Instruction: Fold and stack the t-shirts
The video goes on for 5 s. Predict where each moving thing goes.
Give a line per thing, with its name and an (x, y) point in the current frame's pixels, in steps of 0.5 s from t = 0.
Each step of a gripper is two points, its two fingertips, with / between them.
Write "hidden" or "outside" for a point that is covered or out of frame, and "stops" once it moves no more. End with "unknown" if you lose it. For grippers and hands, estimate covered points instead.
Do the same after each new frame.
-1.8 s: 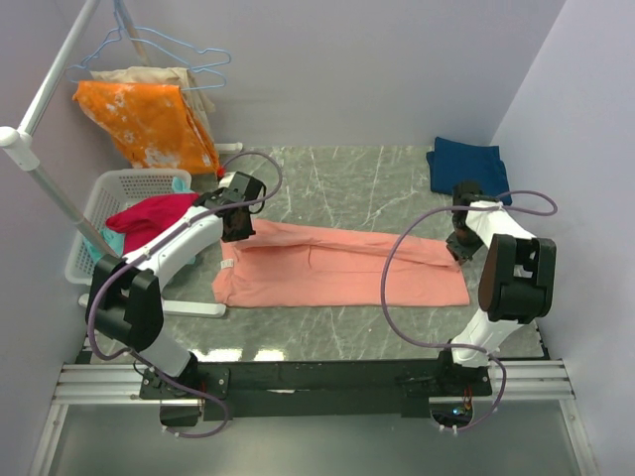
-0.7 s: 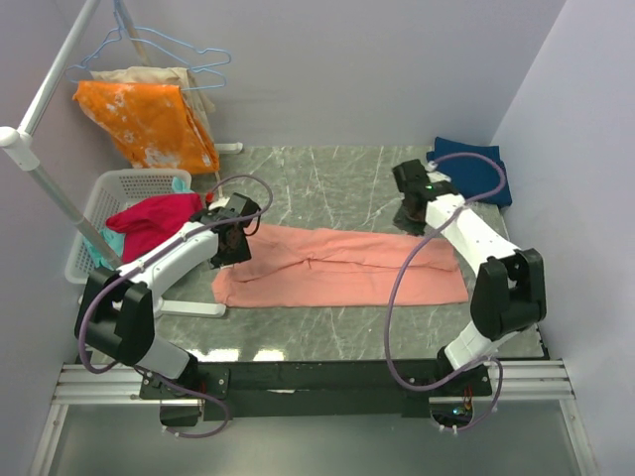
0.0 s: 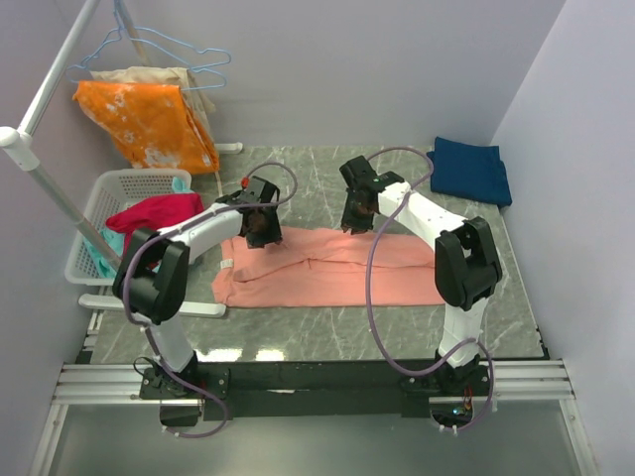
salmon pink t-shirt: (334, 268) (334, 268) (334, 268) (335, 269) (335, 270) (335, 270) (332, 267) (327, 262) stops
robot's left gripper: (265, 245)/(278, 242) (276, 244)/(287, 241) (281, 246)/(281, 246) (279, 254)/(282, 253) (277, 262)/(280, 262) (271, 259)/(279, 258) (244, 242)/(251, 240) (239, 232)/(245, 229) (242, 228)/(247, 225) (239, 225)/(247, 222) (231, 229)/(241, 225)
robot's right gripper: (346, 231)/(351, 232) (350, 230)/(356, 232) (358, 231)/(363, 232) (363, 231)/(367, 232) (367, 234)/(371, 235) (364, 229)/(369, 231) (351, 236)/(356, 237) (361, 240)/(365, 241) (386, 216)/(390, 218) (408, 221)/(413, 224) (415, 254)/(418, 256)

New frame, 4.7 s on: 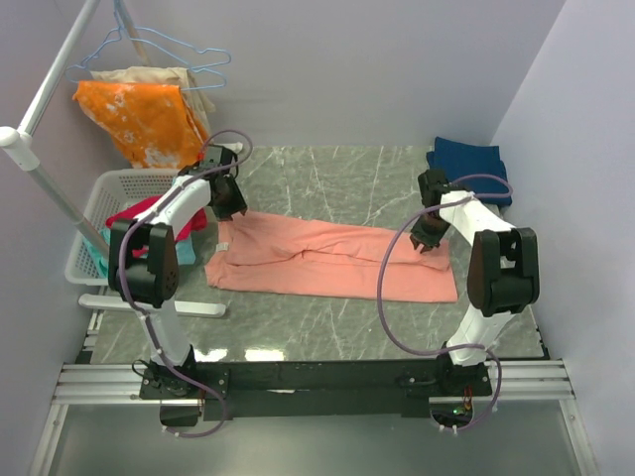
robot's left gripper: (233, 219)/(243, 214) (231, 233)/(241, 229) (233, 239)/(242, 235) (230, 237)/(238, 234) (230, 237)/(237, 234) (229, 237)/(236, 234) (230, 234)/(237, 231) (229, 236)/(236, 233) (229, 236)/(235, 234) (233, 230)/(242, 227) (235, 217)/(244, 213)
robot's right gripper: (417, 249)/(420, 251) (416, 268)/(418, 270) (425, 281)/(427, 283) (434, 285)/(434, 285) (431, 273)/(437, 278) (434, 268)/(440, 272) (434, 259)/(440, 264) (437, 259)/(444, 264) (451, 247)/(458, 252) (453, 227)/(459, 230) (429, 225)/(437, 229)

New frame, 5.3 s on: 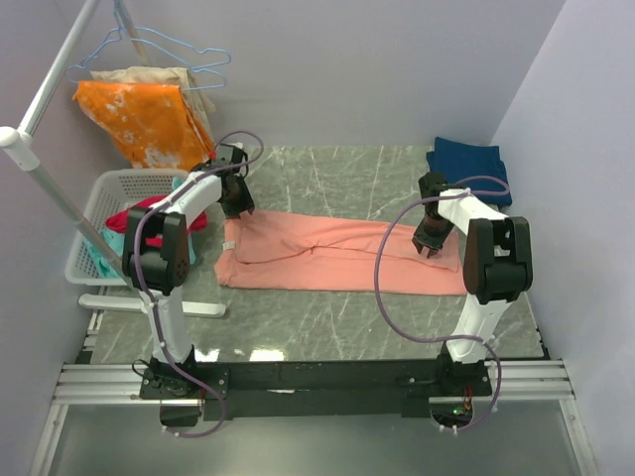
salmon pink t-shirt: (333, 254) (344, 255) (350, 256) stops
robot's right gripper: (421, 253)/(428, 256) (433, 257)/(440, 260) (438, 234)/(444, 237) (354, 210)/(365, 211) (299, 229)/(310, 228) (293, 238)/(304, 236) (296, 243)/(302, 242) (307, 253)/(307, 253) (305, 269)/(305, 269) (319, 283)/(319, 283) (320, 262)/(331, 261)

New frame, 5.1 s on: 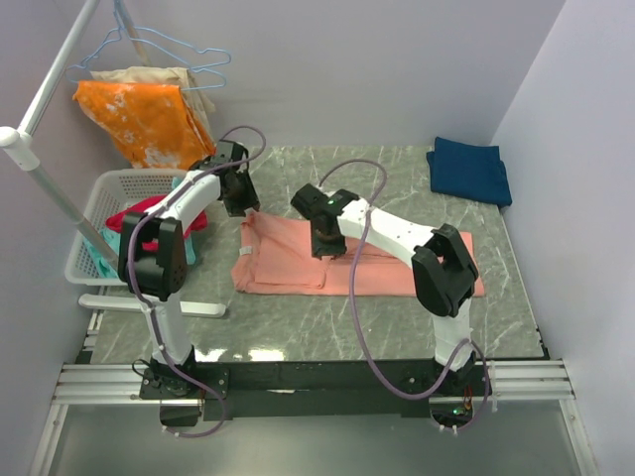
salmon pink t-shirt: (351, 258) (351, 258) (351, 258) (349, 255) (345, 251) (344, 247) (344, 247) (344, 247) (344, 247) (345, 247) (350, 244)
robot's left gripper: (246, 215)/(258, 210) (253, 222)/(263, 218) (258, 207)/(259, 206) (256, 207)/(256, 207) (251, 202)/(251, 202) (249, 192)/(252, 190) (241, 182)/(260, 173) (269, 209)/(288, 202) (261, 215)/(280, 209) (263, 211)/(281, 205) (268, 200)/(286, 195)
robot's right gripper: (323, 257)/(334, 257) (337, 237)/(347, 239) (344, 236)/(353, 239) (348, 236)/(356, 238) (358, 234)/(364, 236) (365, 234)/(372, 236) (376, 211)/(395, 216) (396, 248)/(420, 254) (385, 255)/(408, 260) (372, 264)/(396, 268) (362, 264)/(386, 266)

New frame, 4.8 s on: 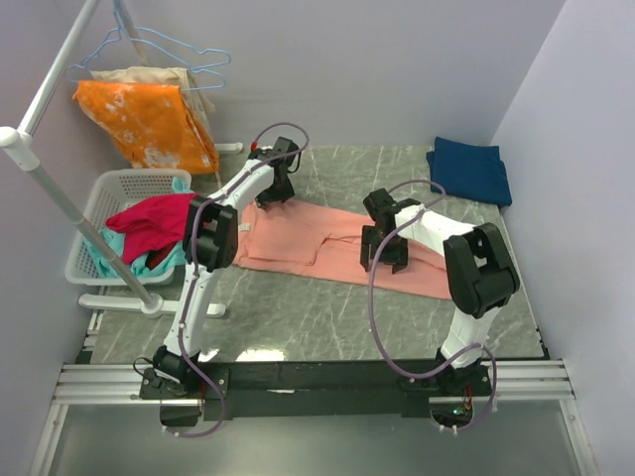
salmon pink t-shirt: (345, 246) (357, 240) (363, 237) (360, 235) (357, 237) (331, 248) (324, 252) (322, 255) (329, 247) (338, 239) (334, 243)
robot's left gripper: (263, 208)/(281, 202) (283, 182)/(302, 177) (285, 175)/(307, 171) (281, 149)/(304, 144) (272, 172)/(296, 168) (262, 176)/(287, 171) (268, 186)/(291, 181) (281, 207)/(302, 202) (300, 193)/(321, 189) (321, 182)/(342, 179) (333, 178)/(348, 172)
robot's right gripper: (367, 269)/(391, 271) (357, 247)/(381, 249) (369, 236)/(393, 239) (391, 251)/(414, 254) (380, 268)/(405, 271) (332, 286)/(356, 285) (314, 271)/(340, 269) (331, 269)/(357, 268) (339, 280)/(365, 279) (340, 294)/(364, 290) (323, 325)/(344, 315)

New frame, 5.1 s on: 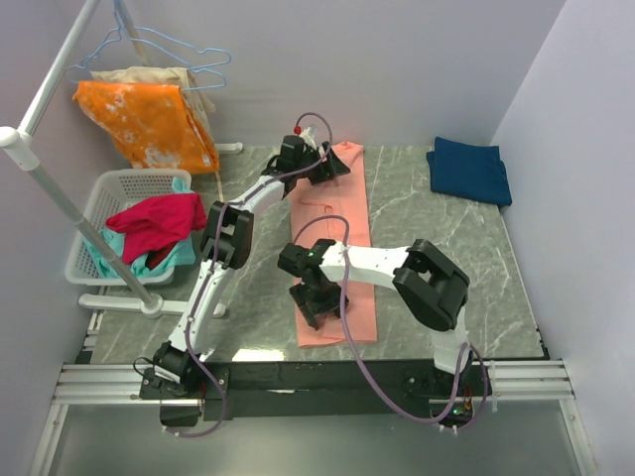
robot's left gripper: (335, 178)/(350, 172) (326, 173)/(344, 169) (280, 157)/(301, 152) (268, 264)/(281, 261) (287, 311)/(299, 309) (287, 326)/(299, 325) (284, 333)/(296, 332) stops
robot's right gripper: (316, 328)/(336, 317) (311, 319)/(331, 311) (326, 286)/(351, 286) (362, 317)/(377, 319) (357, 323)/(368, 323) (355, 337)/(362, 337) (361, 336)/(364, 336) (371, 338)/(380, 338) (377, 337)/(386, 338) (369, 333)/(386, 334) (363, 335)/(375, 335)

